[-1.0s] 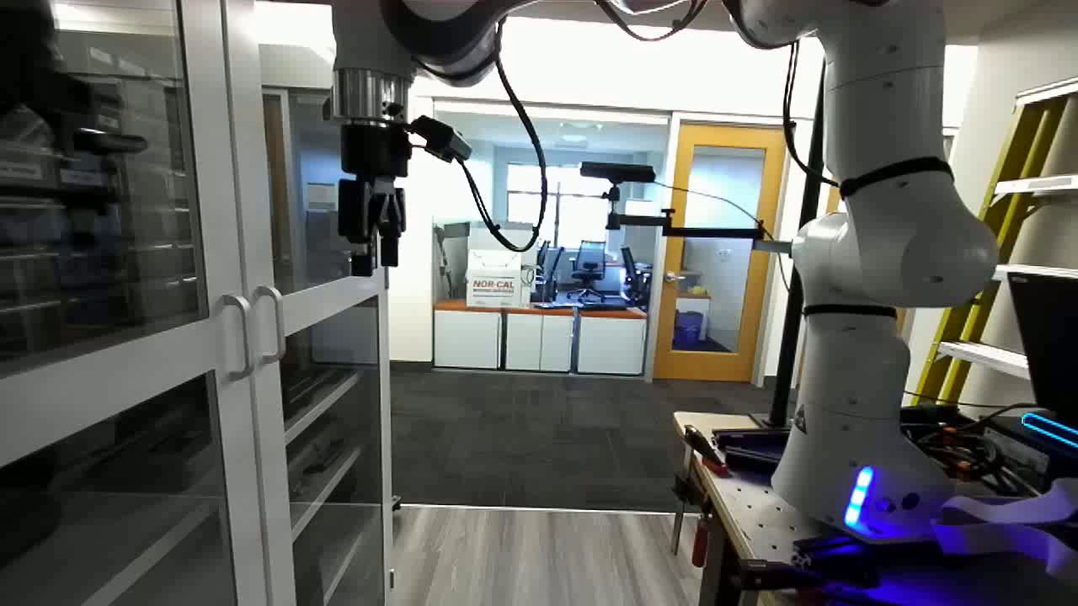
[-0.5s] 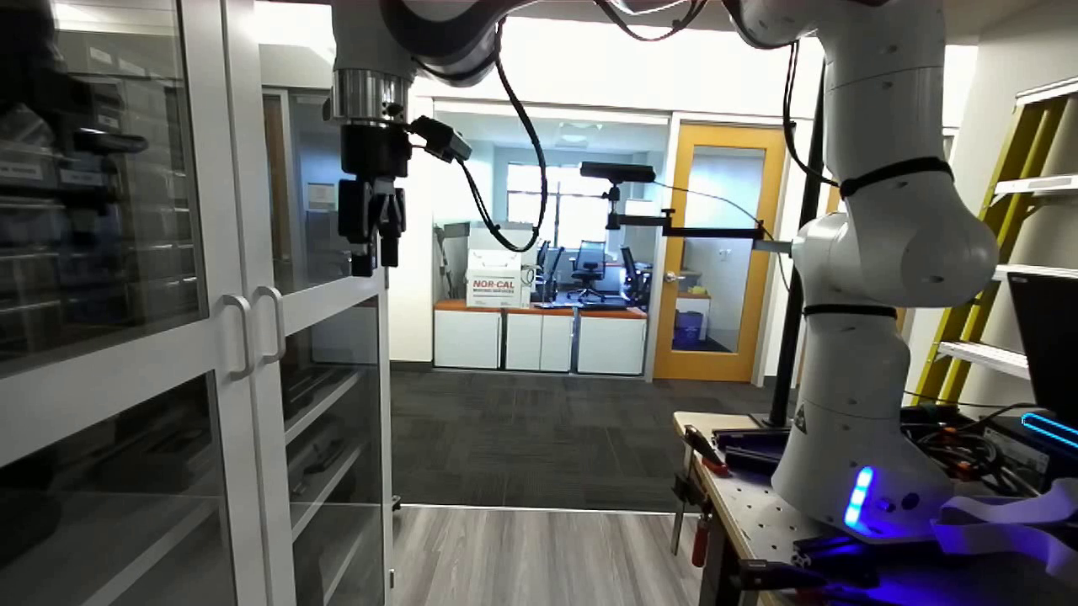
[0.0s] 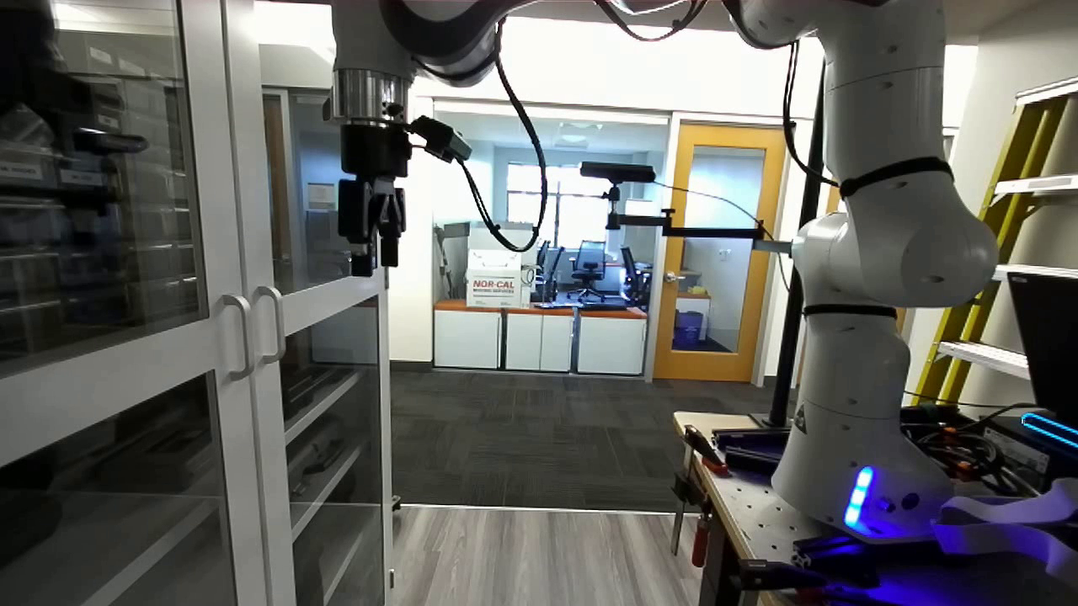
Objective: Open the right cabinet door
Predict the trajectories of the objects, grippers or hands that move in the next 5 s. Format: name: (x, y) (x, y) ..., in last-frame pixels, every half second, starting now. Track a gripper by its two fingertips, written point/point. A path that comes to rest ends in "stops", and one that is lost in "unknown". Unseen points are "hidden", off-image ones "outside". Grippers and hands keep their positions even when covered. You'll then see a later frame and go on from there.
gripper: (387, 266)/(362, 276) (387, 266)/(362, 276) (365, 269)/(337, 279) (342, 259)/(311, 268) (342, 265)/(310, 275) (350, 278)/(321, 290) (347, 283)/(318, 297) (330, 286)/(302, 302) (330, 296)/(302, 313) (318, 300)/(288, 317) (301, 304)/(277, 317)

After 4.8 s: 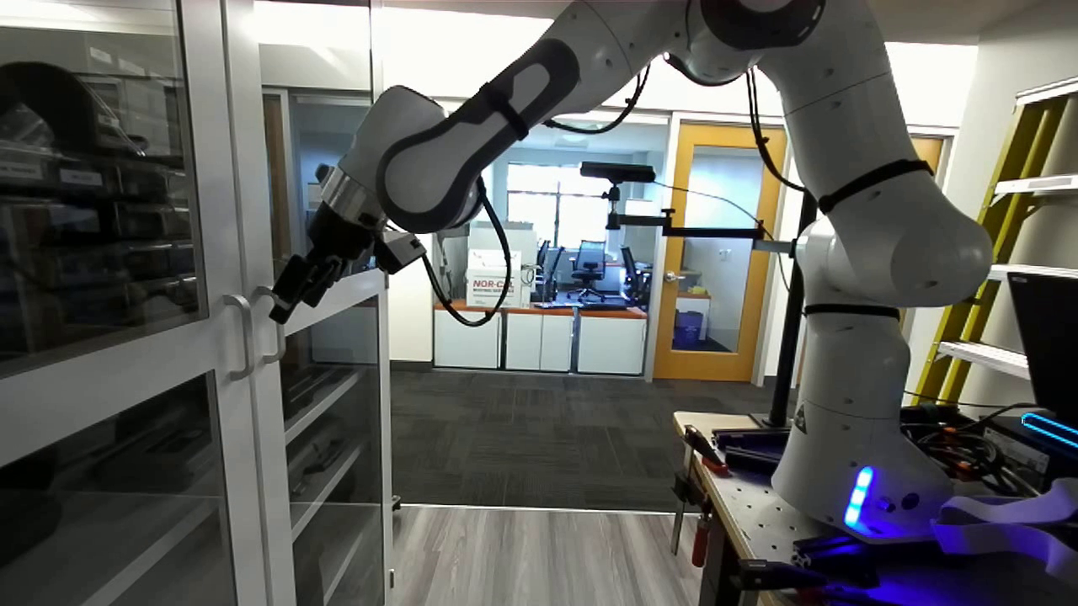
white-framed glass cabinet door: (320, 306) (320, 306) (320, 306) (322, 306) (328, 306) (341, 306) (361, 306) (377, 306) (385, 306) stops
gripper: (307, 302)/(278, 318) (293, 303)/(277, 311) (282, 306)/(277, 308) (284, 306)/(280, 308) (304, 306)/(300, 308) (330, 306)/(329, 309) (367, 307)/(367, 309) (421, 296)/(424, 300) (456, 255)/(459, 267) (457, 261)/(458, 274) (474, 256)/(461, 264)

